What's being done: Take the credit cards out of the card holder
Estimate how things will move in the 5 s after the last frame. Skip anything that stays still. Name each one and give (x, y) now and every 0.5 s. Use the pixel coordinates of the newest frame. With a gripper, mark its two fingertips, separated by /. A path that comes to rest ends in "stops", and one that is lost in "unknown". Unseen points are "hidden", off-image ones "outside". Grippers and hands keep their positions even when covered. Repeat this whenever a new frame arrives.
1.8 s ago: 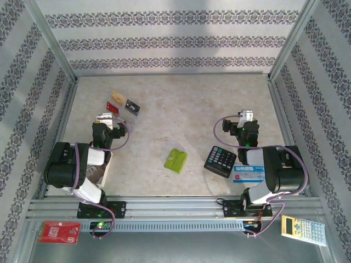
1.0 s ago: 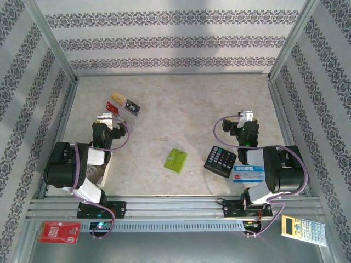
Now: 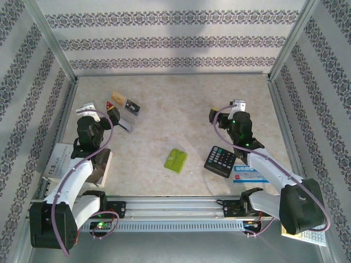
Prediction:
green card holder: (176, 161) (176, 161) (177, 159) (182, 150) (188, 140) (172, 143) (172, 143) (172, 143) (174, 148) stops
robot's left gripper: (93, 112)/(112, 106) (104, 122)/(121, 116) (108, 123)/(125, 117) (111, 122)/(127, 116) (128, 124)/(142, 119) (141, 134)/(153, 127) (155, 147)/(162, 142) (162, 150)/(166, 147) (163, 151)/(166, 148) (162, 148)/(167, 144) (162, 151)/(167, 148)
robot's right gripper: (214, 109)/(233, 110) (183, 134)/(201, 131) (173, 157)/(188, 148) (182, 143)/(196, 137) (187, 136)/(201, 137) (171, 149)/(184, 149) (177, 130)/(188, 131) (173, 133)/(180, 133) (178, 145)/(183, 145) (179, 152)/(185, 153) (180, 153)/(185, 154)

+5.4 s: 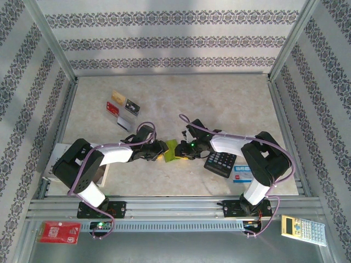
robot's left gripper: (163, 153)/(168, 149) (164, 153)/(167, 150) (164, 153)/(168, 150) (169, 152)/(173, 150) (171, 147)/(174, 145) (172, 146)/(174, 145) (171, 146)/(171, 146) (171, 146)/(171, 146) (171, 146)/(171, 146) (170, 147)/(170, 146) (168, 146)/(168, 146)
robot's right gripper: (175, 156)/(180, 157) (179, 145)/(183, 145) (179, 147)/(182, 147) (179, 147)/(182, 148) (181, 146)/(183, 147) (182, 146)/(185, 146) (181, 141)/(187, 143) (178, 147)/(182, 148) (180, 147)/(180, 147) (183, 146)/(183, 146) (191, 141)/(194, 142)

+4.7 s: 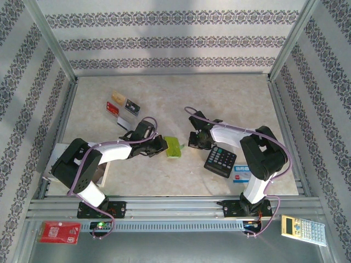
green card holder: (173, 147) (174, 148) (174, 142) (173, 137) (168, 124) (169, 120) (169, 118) (177, 130) (182, 139) (189, 140) (205, 140)
robot's left gripper: (168, 146)/(168, 146) (168, 147)/(169, 147) (169, 141)/(169, 140) (167, 136)/(168, 136) (162, 123)/(163, 123) (163, 117)/(163, 116) (163, 117)/(163, 117) (163, 127)/(164, 124) (160, 142)/(165, 137) (165, 140)/(172, 136) (177, 141)/(185, 138)
robot's right gripper: (194, 146)/(194, 146) (184, 139)/(191, 140) (180, 140)/(188, 143) (183, 138)/(190, 141) (181, 124)/(185, 129) (180, 119)/(182, 122) (180, 119)/(181, 120) (182, 123)/(182, 123) (182, 136)/(182, 136) (190, 136)/(190, 136) (204, 136)/(204, 136)

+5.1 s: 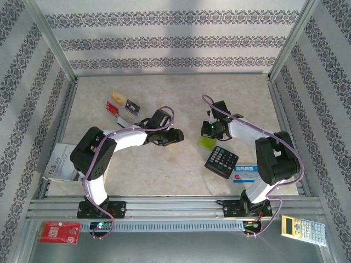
green card holder: (208, 140) (172, 141) (163, 140) (169, 141) stops
robot's left gripper: (176, 140)/(183, 138) (147, 138)/(154, 135) (155, 140)/(159, 138) (168, 137)/(172, 136) (157, 134)/(166, 131) (169, 139)/(176, 136) (177, 139)/(185, 136) (177, 141)/(178, 140) (176, 140)/(176, 140) (157, 141)/(164, 138) (157, 144)/(165, 142)
robot's right gripper: (202, 134)/(202, 134) (171, 134)/(172, 134) (173, 133)/(174, 133) (187, 137)/(188, 137) (187, 139)/(189, 140) (187, 139)/(190, 139) (196, 129)/(202, 131) (187, 133)/(188, 134) (181, 140)/(182, 140) stops

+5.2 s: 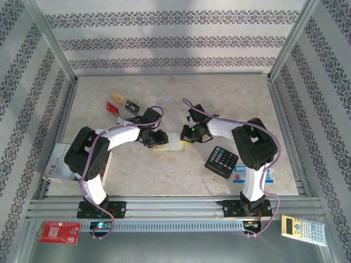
robot's left gripper: (159, 144)/(166, 142) (162, 143)/(168, 142) (164, 144)/(167, 143) (163, 144)/(166, 143) (155, 142)/(161, 139) (156, 145)/(162, 142) (159, 144)/(164, 142) (163, 143)/(167, 141) (168, 141)/(172, 139) (179, 135)/(185, 133) (179, 136)/(187, 132)
robot's right gripper: (181, 140)/(182, 140) (181, 140)/(182, 140) (168, 135)/(172, 136) (168, 138)/(172, 139) (170, 139)/(173, 139) (170, 139)/(173, 139) (170, 139)/(173, 139) (171, 138)/(173, 139) (179, 128)/(182, 129) (190, 124)/(193, 125) (191, 125)/(194, 126)

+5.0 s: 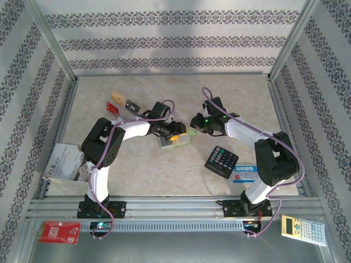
green card holder: (174, 139) (173, 143) stops
robot's left gripper: (179, 136)/(187, 132) (178, 142)/(180, 141) (175, 144)/(175, 144) (157, 144)/(165, 142) (158, 147)/(166, 145) (161, 148)/(167, 145) (168, 145)/(173, 143) (176, 139)/(182, 136) (178, 138)/(183, 136) (177, 137)/(181, 136) (154, 141)/(160, 138)
robot's right gripper: (191, 125)/(194, 126) (185, 132)/(187, 132) (180, 139)/(181, 139) (180, 138)/(181, 139) (180, 138)/(181, 139) (180, 138)/(181, 139) (180, 138)/(181, 138) (187, 129)/(188, 130) (190, 128)/(191, 129) (190, 128)/(191, 129) (171, 133)/(173, 134)

